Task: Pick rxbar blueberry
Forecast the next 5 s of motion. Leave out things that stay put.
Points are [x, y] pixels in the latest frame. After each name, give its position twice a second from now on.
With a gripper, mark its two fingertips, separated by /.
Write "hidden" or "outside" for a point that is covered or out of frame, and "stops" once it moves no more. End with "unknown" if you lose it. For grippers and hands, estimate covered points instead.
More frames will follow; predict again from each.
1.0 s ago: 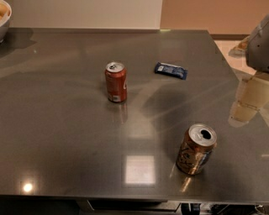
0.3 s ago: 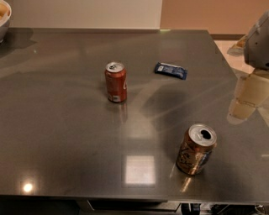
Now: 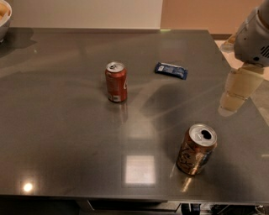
robot gripper: [224, 113]/[221, 48] [208, 101]/[207, 44] [194, 90]/[195, 41] [187, 84]/[191, 43] [179, 77]/[187, 45] [175, 74]/[187, 44] [172, 73]/[186, 44] [170, 75]/[185, 47] [168, 79]/[184, 52] [167, 81]/[184, 56] [168, 81]/[182, 60]

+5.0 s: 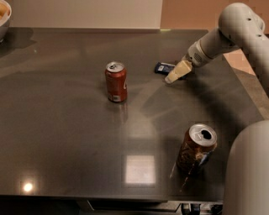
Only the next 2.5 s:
blue rxbar blueberry bar: [171, 71] [171, 71] [170, 73] [170, 71] [171, 64] [171, 60]
robot gripper: [168, 81]/[182, 60] [170, 77]/[178, 65] [171, 76]/[176, 67] [172, 74]/[176, 66] [173, 68]/[177, 60] [174, 63]/[178, 55]

